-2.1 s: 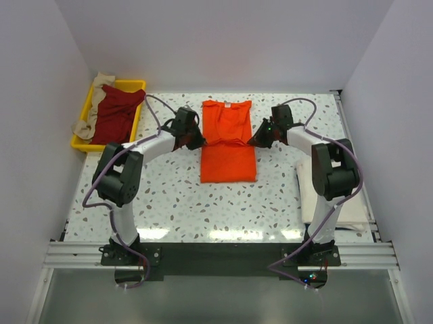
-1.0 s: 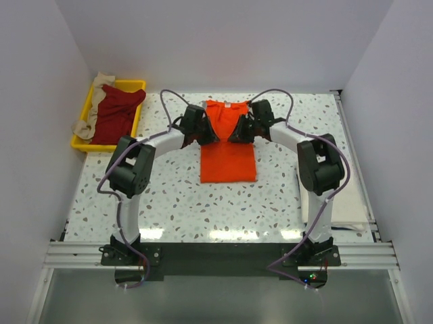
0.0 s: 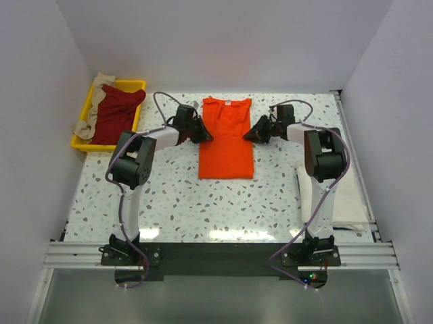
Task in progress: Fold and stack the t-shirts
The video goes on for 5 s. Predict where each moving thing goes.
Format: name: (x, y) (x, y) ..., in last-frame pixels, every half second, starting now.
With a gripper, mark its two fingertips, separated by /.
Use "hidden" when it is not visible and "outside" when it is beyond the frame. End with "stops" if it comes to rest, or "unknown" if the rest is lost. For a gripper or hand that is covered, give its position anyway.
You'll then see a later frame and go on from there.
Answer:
orange t-shirt: (227, 139) (227, 139) (227, 149) (227, 158) (229, 167) (232, 172) (234, 174) stops
robot's left gripper: (211, 138)/(211, 138) (204, 138)/(204, 138) (203, 139)/(203, 139) (200, 152)/(200, 152) (192, 179)/(192, 179) (192, 186)/(192, 186) (201, 205)/(201, 205) (192, 204)/(199, 202) (196, 212)/(203, 212) (200, 214)/(203, 214) (204, 219)/(205, 219)
robot's right gripper: (244, 137)/(246, 138) (246, 137)/(248, 138) (248, 138)/(250, 139) (247, 149)/(249, 150) (251, 173)/(254, 174) (258, 175)/(262, 177) (257, 168)/(261, 170) (261, 165)/(269, 168) (263, 207)/(271, 210) (259, 219)/(266, 223) (257, 221)/(262, 224)

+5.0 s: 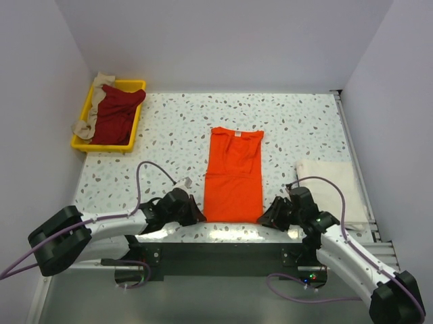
orange t-shirt: (235, 176) (235, 176) (235, 176) (233, 182) (233, 176) (232, 166) (232, 155) (231, 149) (232, 147) stops
robot's left gripper: (204, 219)/(205, 219) (203, 220)/(206, 219) (204, 220)/(204, 220) (204, 228)/(204, 228) (208, 203)/(208, 203) (208, 169)/(208, 169) (212, 133)/(212, 133) (206, 126)/(206, 126) (200, 122)/(203, 120) (221, 131)/(221, 131) (214, 132)/(214, 132)
robot's right gripper: (257, 221)/(262, 224) (257, 220)/(260, 222) (258, 221)/(259, 221) (261, 223)/(261, 223) (265, 205)/(265, 205) (256, 169)/(256, 169) (254, 132)/(254, 132) (253, 128)/(253, 128) (256, 122)/(263, 128) (239, 128)/(240, 129) (244, 126)/(245, 128)

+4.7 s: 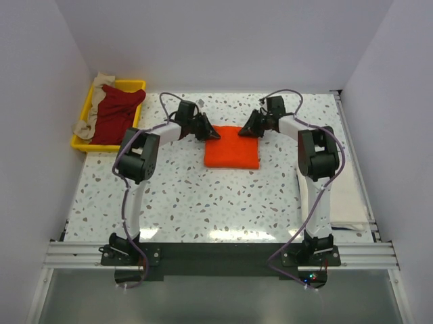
orange t-shirt: (232, 147) (232, 143) (233, 142) (233, 142) (233, 142) (233, 142) (249, 144) (279, 144) (301, 143) (316, 146) (329, 148)
robot's left gripper: (219, 136)/(219, 136) (213, 131)/(213, 131) (213, 128)/(215, 127) (238, 140)/(239, 140) (234, 154)/(234, 154) (234, 153)/(234, 153) (230, 140)/(231, 140) (226, 140)/(227, 140) stops
robot's right gripper: (240, 133)/(241, 134) (248, 123)/(249, 126) (254, 119)/(259, 126) (258, 129)/(268, 138) (246, 138)/(258, 144) (252, 143)/(252, 143) (268, 148)/(269, 148) (296, 149)/(297, 149) (323, 139)/(323, 139) (336, 140)/(336, 140) (342, 137)/(342, 137)

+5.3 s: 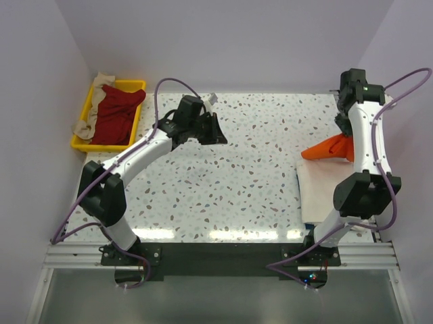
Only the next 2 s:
orange t-shirt: (333, 148) (332, 168) (334, 188) stops
robot's left gripper: (226, 142)/(227, 142) (229, 148)/(229, 148) (232, 155)/(233, 155) (213, 153)/(215, 154) (190, 161)/(194, 161)
robot's right gripper: (348, 134)/(348, 135) (349, 158)/(350, 158) (332, 162)/(353, 181) (280, 157)/(302, 168) (239, 172)/(261, 173)

